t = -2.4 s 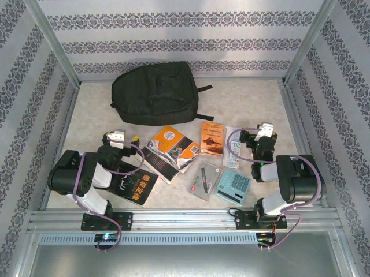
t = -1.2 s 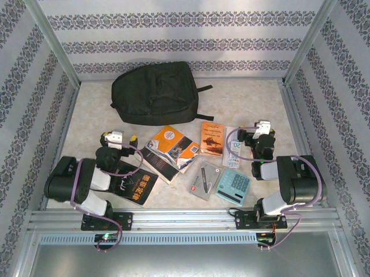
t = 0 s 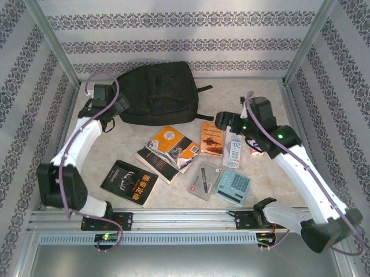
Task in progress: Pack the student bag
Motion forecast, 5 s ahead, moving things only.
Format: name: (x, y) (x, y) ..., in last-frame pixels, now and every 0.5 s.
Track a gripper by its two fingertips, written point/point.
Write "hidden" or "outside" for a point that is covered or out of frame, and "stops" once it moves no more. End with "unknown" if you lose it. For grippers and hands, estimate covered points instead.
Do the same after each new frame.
black backpack: (157, 95) (157, 95) (160, 95) (165, 91) (171, 89) (181, 95) (180, 112) (176, 127) stops
robot's left gripper: (104, 113)/(122, 102) (112, 113)/(122, 105) (123, 108)/(124, 108) (127, 96)/(127, 96) (148, 93)/(148, 92) (162, 91)/(162, 91) (149, 127)/(150, 127) (137, 150)/(144, 143) (154, 144)/(163, 139) (160, 147)/(169, 143) (167, 151)/(175, 148)
robot's right gripper: (220, 118)/(241, 122) (219, 141)/(233, 149) (216, 135)/(224, 141) (215, 128)/(222, 134) (220, 136)/(227, 141) (230, 138)/(238, 144) (229, 135)/(238, 142) (208, 134)/(217, 144) (199, 134)/(207, 144) (199, 139)/(204, 145) (199, 139)/(203, 145)

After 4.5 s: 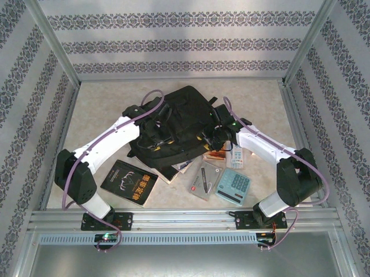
black backpack: (175, 128) (175, 128) (175, 128) (175, 128) (175, 127) (173, 126) (173, 125) (175, 123) (178, 119) (181, 116) (182, 115)
robot's left gripper: (161, 147)/(170, 143) (167, 151)/(175, 148) (170, 152)/(177, 150) (173, 148)/(173, 148) (174, 143)/(174, 142) (173, 142)/(174, 142) (166, 145)/(166, 145) (152, 147)/(152, 147) (145, 143)/(145, 143) (170, 134)/(170, 133) (182, 130)/(182, 129)
robot's right gripper: (199, 139)/(204, 145) (199, 139)/(203, 145) (198, 140)/(202, 146) (198, 141)/(202, 147) (194, 140)/(202, 151) (191, 143)/(194, 147) (193, 142)/(194, 143) (199, 140)/(199, 141) (200, 131)/(201, 132) (205, 120)/(214, 128) (198, 126)/(207, 137)

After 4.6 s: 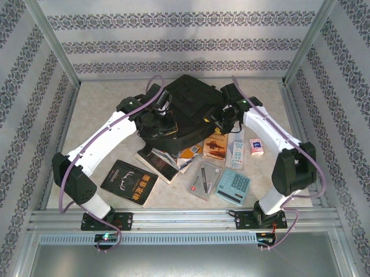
robot's left gripper: (174, 131)/(174, 131) (183, 130)/(183, 130) (181, 134)/(181, 134) (171, 139)/(171, 139) (160, 139)/(160, 138) (149, 137)/(150, 137) (166, 141)/(166, 141) (176, 132)/(176, 132) (178, 132)/(178, 132) (173, 138)/(173, 138) (160, 134)/(160, 134)
robot's right gripper: (207, 121)/(215, 129) (196, 126)/(205, 137) (194, 134)/(195, 137) (195, 137)/(196, 137) (198, 138)/(199, 138) (201, 134)/(201, 135) (199, 118)/(209, 122) (202, 124)/(211, 133) (194, 134)/(200, 141) (201, 137)/(201, 138) (204, 137)/(205, 137)

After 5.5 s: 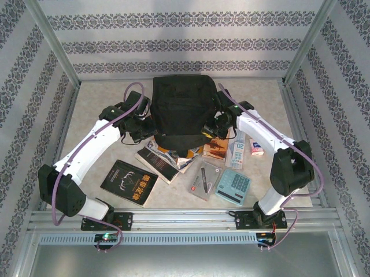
robot's left gripper: (153, 133)/(154, 133) (171, 131)/(172, 131) (189, 128)/(189, 128) (192, 132)/(192, 132) (184, 138)/(184, 138) (169, 134)/(169, 134) (160, 131)/(160, 131) (153, 123)/(153, 123) (150, 119)/(150, 119) (149, 124)/(149, 124) (143, 117)/(143, 117)
robot's right gripper: (205, 133)/(206, 134) (204, 120)/(216, 127) (217, 123)/(227, 133) (206, 132)/(214, 144) (209, 142)/(209, 142) (208, 142)/(208, 143) (209, 142)/(209, 142) (208, 139)/(209, 139) (212, 140)/(213, 141) (217, 127)/(217, 127) (214, 125)/(215, 125)

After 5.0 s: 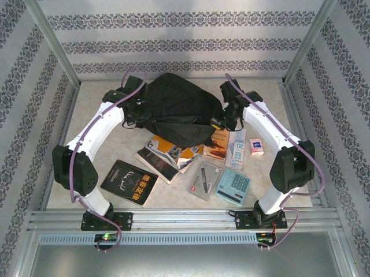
black backpack: (177, 110) (160, 105) (158, 113) (160, 116) (158, 116) (154, 114) (153, 114) (152, 115) (154, 110) (161, 105) (164, 104)
robot's left gripper: (143, 117)/(143, 117) (119, 116)/(128, 112) (120, 123)/(130, 120) (147, 114)/(163, 114) (153, 104)/(168, 108) (156, 110)/(159, 111) (158, 103)/(158, 103) (149, 100)/(150, 100) (152, 94)/(153, 94) (157, 87)/(157, 87) (158, 85)/(158, 85)
robot's right gripper: (215, 125)/(215, 126) (183, 117)/(184, 117) (181, 135)/(182, 135) (208, 124)/(220, 128) (209, 125)/(223, 129) (209, 126)/(219, 131) (198, 111)/(206, 114) (196, 107)/(203, 111) (198, 108)/(202, 111) (202, 106)/(207, 108) (203, 108)/(212, 112)

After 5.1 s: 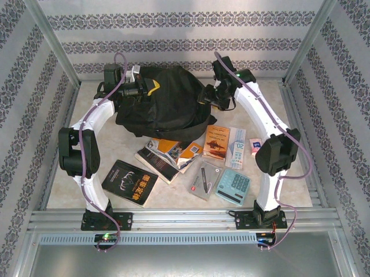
black backpack: (165, 104) (162, 106) (162, 107) (158, 110) (155, 113) (155, 113) (155, 113) (158, 116) (162, 121) stops
robot's left gripper: (158, 86)/(158, 86) (158, 88)/(158, 88) (159, 89)/(159, 88) (158, 91)/(159, 91) (153, 98)/(164, 92) (154, 115)/(169, 118) (168, 113)/(168, 113) (168, 124)/(169, 124) (168, 129)/(168, 130) (162, 121)/(171, 131) (174, 98)/(190, 102)
robot's right gripper: (202, 102)/(213, 107) (191, 97)/(200, 101) (187, 113)/(198, 117) (183, 112)/(183, 112) (176, 102)/(176, 102) (174, 102)/(175, 102) (174, 101)/(175, 101) (204, 82)/(213, 93) (182, 89)/(191, 100) (190, 96)/(190, 97) (188, 95)/(188, 95)

